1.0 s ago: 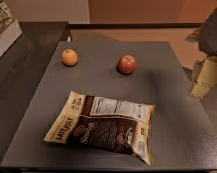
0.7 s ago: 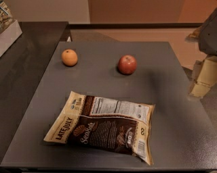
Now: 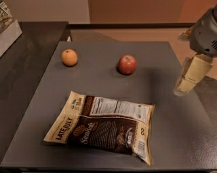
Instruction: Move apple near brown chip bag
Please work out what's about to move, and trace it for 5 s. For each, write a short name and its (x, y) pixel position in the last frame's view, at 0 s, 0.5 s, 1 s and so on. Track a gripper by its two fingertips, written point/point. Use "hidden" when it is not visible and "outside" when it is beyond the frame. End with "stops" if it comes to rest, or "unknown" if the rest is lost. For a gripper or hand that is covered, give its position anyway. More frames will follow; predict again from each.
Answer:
robot gripper: (178, 93)/(180, 38) (161, 88)/(169, 41) (146, 84)/(160, 43) (138, 81)/(154, 46) (133, 80)/(148, 49) (128, 80)/(143, 51) (124, 78)/(139, 52) (123, 78)/(137, 53) (124, 73)/(129, 60) (124, 73)/(128, 58) (123, 74)/(125, 57)

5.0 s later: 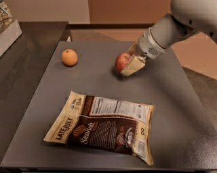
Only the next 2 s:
red apple: (125, 63) (122, 69) (119, 77) (119, 83) (119, 86)
robot gripper: (123, 74)/(125, 57) (122, 80)/(118, 62) (122, 88)/(115, 69) (124, 94)/(114, 75) (125, 97)/(112, 78)

